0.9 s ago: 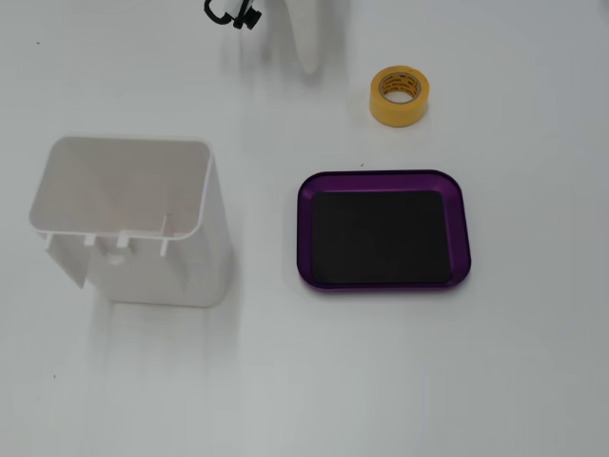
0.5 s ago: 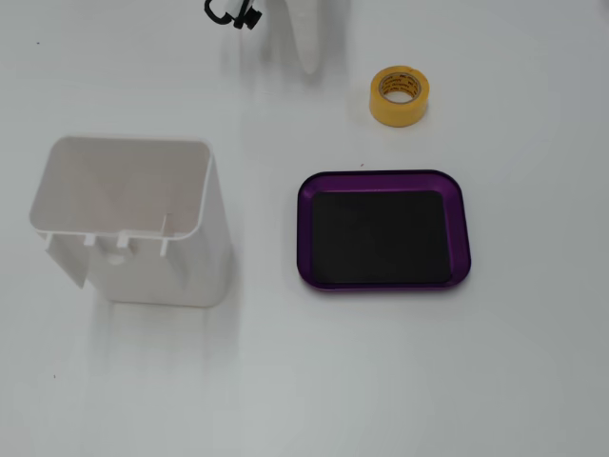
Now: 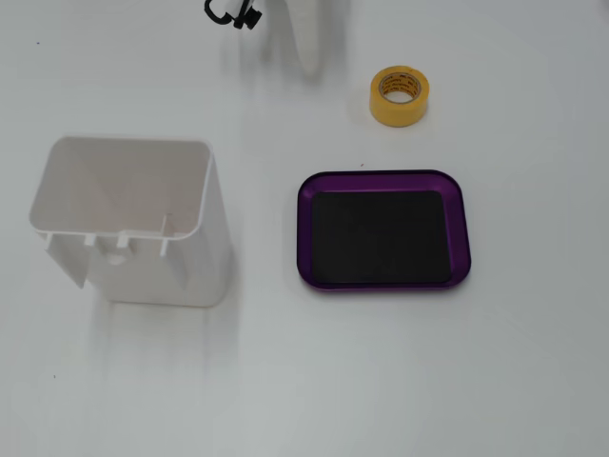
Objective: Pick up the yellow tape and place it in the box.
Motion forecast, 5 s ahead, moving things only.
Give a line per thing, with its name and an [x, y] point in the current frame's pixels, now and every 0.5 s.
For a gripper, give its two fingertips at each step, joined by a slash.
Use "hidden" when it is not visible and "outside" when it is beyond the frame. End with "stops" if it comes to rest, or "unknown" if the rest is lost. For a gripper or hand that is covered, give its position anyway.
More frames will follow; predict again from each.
yellow tape roll: [399, 96] [399, 96] [399, 96] [399, 96] [399, 96] [399, 96] [399, 96] [399, 96] [398, 96] [390, 92] [378, 84]
white robot gripper: [310, 72]/[308, 67] [310, 72]/[308, 67] [310, 72]/[308, 67] [310, 72]/[308, 67] [292, 59]/[292, 53] [323, 16]/[317, 17] [372, 42]/[347, 33] [388, 70]/[360, 50] [386, 84]/[361, 60] [380, 84]/[361, 63] [372, 81]/[362, 64]

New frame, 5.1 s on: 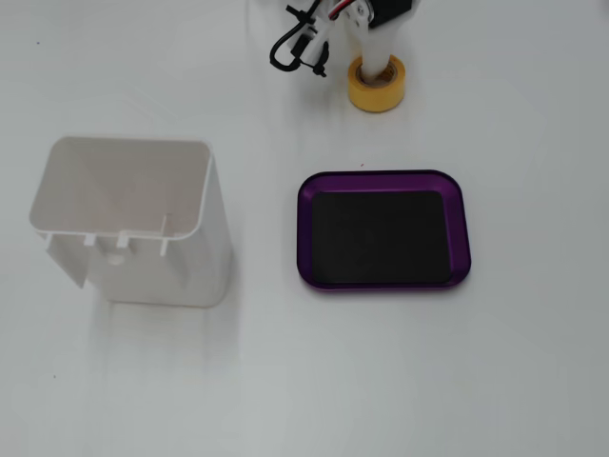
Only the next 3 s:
yellow tape roll: [376, 83] [371, 142] [366, 201] [363, 231] stops
white robot gripper: [370, 80]/[363, 65] [367, 131]/[362, 116] [364, 182]/[361, 168] [368, 205]/[361, 181] outside [282, 44]/[283, 40] [282, 73]/[283, 67]

